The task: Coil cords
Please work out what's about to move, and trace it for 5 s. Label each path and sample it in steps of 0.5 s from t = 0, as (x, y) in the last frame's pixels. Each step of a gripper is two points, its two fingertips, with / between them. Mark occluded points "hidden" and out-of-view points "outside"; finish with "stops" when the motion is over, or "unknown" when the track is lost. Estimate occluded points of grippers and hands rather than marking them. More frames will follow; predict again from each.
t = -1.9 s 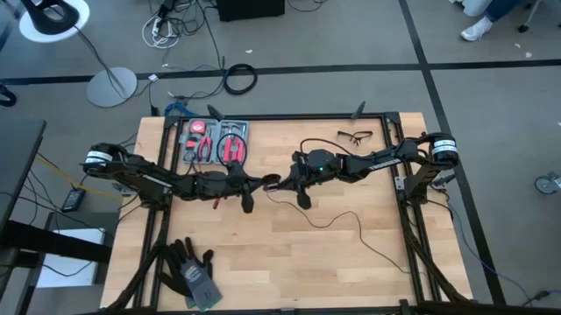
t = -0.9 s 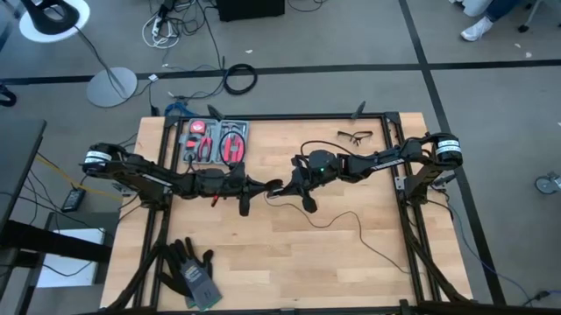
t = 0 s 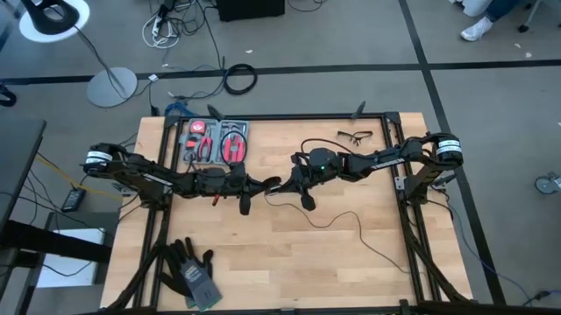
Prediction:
black wire spool: (273, 185) (272, 183) (266, 176) (261, 169) (258, 165) (258, 164) (257, 163) (256, 162) (257, 165) stops
thin black wire: (344, 215) (344, 215) (342, 216) (340, 216) (339, 216) (338, 216) (337, 216) (336, 216) (333, 213) (330, 210) (331, 209)
robot's left gripper: (268, 187)/(268, 189) (268, 185)/(268, 185) (265, 182)/(265, 182) (257, 172)/(257, 172) (255, 169)/(255, 169) (254, 169)/(254, 169) (254, 168)/(254, 168) (253, 167)/(253, 167) (253, 170)/(253, 170) stops
robot's right gripper: (279, 189)/(279, 189) (279, 189)/(279, 189) (282, 186)/(281, 183) (291, 184)/(291, 181) (275, 198)/(276, 195) (277, 194)/(278, 189) (279, 198)/(279, 192) (273, 197)/(273, 197) (258, 183)/(258, 183) (268, 157)/(268, 157) (277, 174)/(277, 173)

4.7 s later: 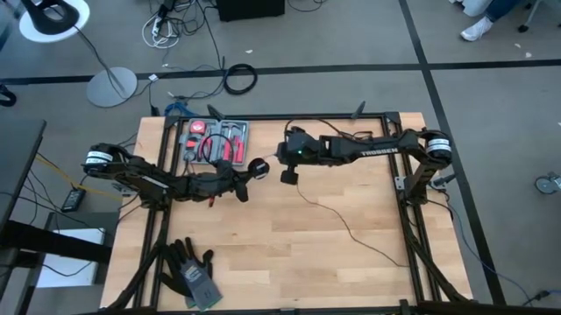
thin black wire: (329, 208) (332, 209) (335, 210) (337, 211) (337, 211) (337, 211) (329, 210) (319, 208) (312, 208) stops
robot's right gripper: (276, 155)/(276, 155) (280, 188)/(280, 186) (292, 191)/(292, 190) (282, 186)/(282, 184) (284, 188)/(285, 182) (283, 185)/(283, 185) (267, 196)/(267, 196) (251, 183)/(251, 183) (259, 196)/(259, 196) (251, 185)/(251, 185) (254, 185)/(254, 185)

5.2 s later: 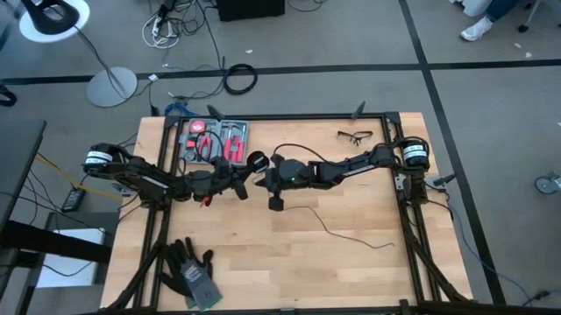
robot's right gripper: (256, 184)/(256, 184) (253, 177)/(253, 177) (259, 177)/(259, 177) (262, 173)/(262, 173) (253, 177)/(253, 177) (267, 166)/(267, 166) (304, 161)/(304, 161) (285, 176)/(286, 173) (280, 183)/(283, 176) (277, 184)/(277, 184) (261, 187)/(261, 187)

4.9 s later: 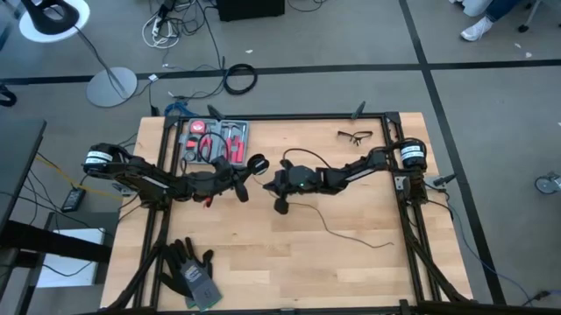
thin black wire: (316, 209) (312, 213) (310, 196) (311, 204) (313, 207) (311, 202) stops
robot's right gripper: (264, 187)/(264, 187) (257, 176)/(257, 176) (275, 158)/(275, 157) (285, 181)/(285, 181) (290, 190)/(292, 185) (304, 183)/(306, 178) (295, 185)/(296, 179) (278, 179)/(279, 173) (275, 180)/(275, 174) (282, 164)/(284, 159) (280, 173)/(281, 169)

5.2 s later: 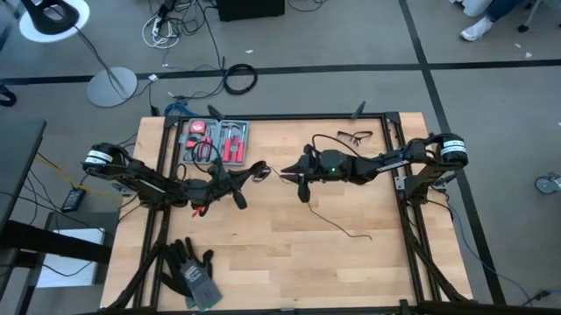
robot's left gripper: (252, 170)/(252, 170) (251, 169)/(251, 169) (251, 167)/(251, 167) (251, 167)/(251, 167) (251, 169)/(251, 169) (252, 170)/(252, 170) (255, 172)/(255, 172) (255, 173)/(255, 173) (257, 179)/(257, 179) stops
robot's right gripper: (281, 175)/(281, 171) (282, 179)/(283, 175) (287, 179)/(287, 179) (287, 191)/(287, 190) (294, 190)/(296, 183) (284, 178)/(285, 170) (273, 178)/(273, 171) (272, 176)/(272, 176) stops

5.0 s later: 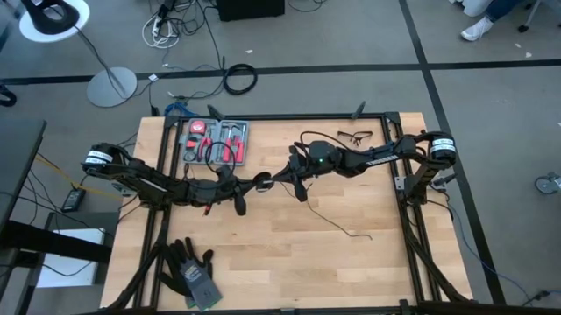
black wire spool: (263, 182) (261, 172) (259, 165) (259, 165) (259, 165) (256, 163) stops
thin black wire: (310, 207) (310, 205) (311, 207) (311, 207) (310, 207) (301, 207) (301, 207) (302, 208) (297, 202) stops
robot's left gripper: (257, 182)/(257, 182) (254, 172)/(254, 172) (254, 167)/(254, 167) (254, 167)/(254, 167) (254, 166)/(254, 166) (251, 166)/(251, 166) stops
robot's right gripper: (273, 179)/(273, 178) (295, 171)/(296, 167) (289, 181)/(290, 178) (288, 177)/(288, 175) (281, 183)/(281, 183) (256, 183)/(256, 183) (268, 191)/(269, 188) (285, 185)/(285, 182) (286, 176)/(287, 173) (290, 178)/(291, 176) (289, 182)/(290, 178)

